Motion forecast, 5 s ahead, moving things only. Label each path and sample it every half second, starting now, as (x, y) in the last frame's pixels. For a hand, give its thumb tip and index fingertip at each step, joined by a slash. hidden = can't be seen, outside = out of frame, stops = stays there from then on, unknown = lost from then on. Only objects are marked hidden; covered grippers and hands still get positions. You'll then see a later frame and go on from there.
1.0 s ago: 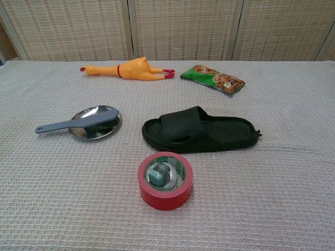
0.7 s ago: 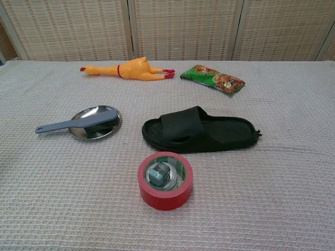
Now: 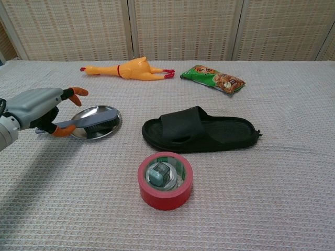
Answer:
grey-blue shoe brush: (81, 122) (81, 122) (80, 125) (77, 119) (91, 107) (113, 101) (141, 111) (154, 113) (141, 112) (149, 114) (132, 113)
black slipper: (199, 131) (199, 131) (199, 131) (199, 131) (199, 131) (198, 131) (193, 130) (188, 130) stops
left robot hand: (74, 127)/(87, 94) (94, 131)/(106, 108) (96, 130)/(104, 112) (93, 125)/(101, 107) (106, 114)/(115, 96) (128, 108)/(137, 90) (155, 119)/(164, 102) (168, 121)/(177, 103) (156, 120)/(164, 102) (163, 123)/(171, 105) (147, 122)/(156, 104)
right robot hand: outside outside outside outside (327, 122)/(304, 93) (291, 141)/(251, 120) (284, 150)/(248, 129) (278, 152)/(243, 132) (280, 151)/(243, 131) (279, 150)/(243, 130) (281, 148)/(242, 128)

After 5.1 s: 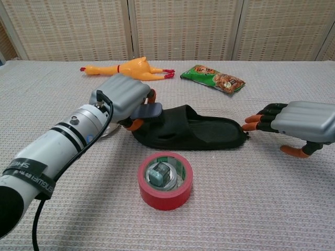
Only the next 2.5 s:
grey-blue shoe brush: (127, 112) (80, 106) (64, 118) (70, 119) (67, 124) (66, 126)
round metal plate: (95, 122) (95, 122) (95, 122) (103, 124) stops
left robot hand: (142, 121)/(151, 103) (93, 114)/(104, 98) (78, 127)/(91, 112) (87, 128)/(108, 105) (88, 126)/(114, 95) (85, 116)/(110, 74)
right robot hand: (281, 148)/(242, 128) (316, 110)/(272, 82) (334, 50)/(326, 14) (334, 60)/(322, 25) (334, 55)/(328, 19) outside

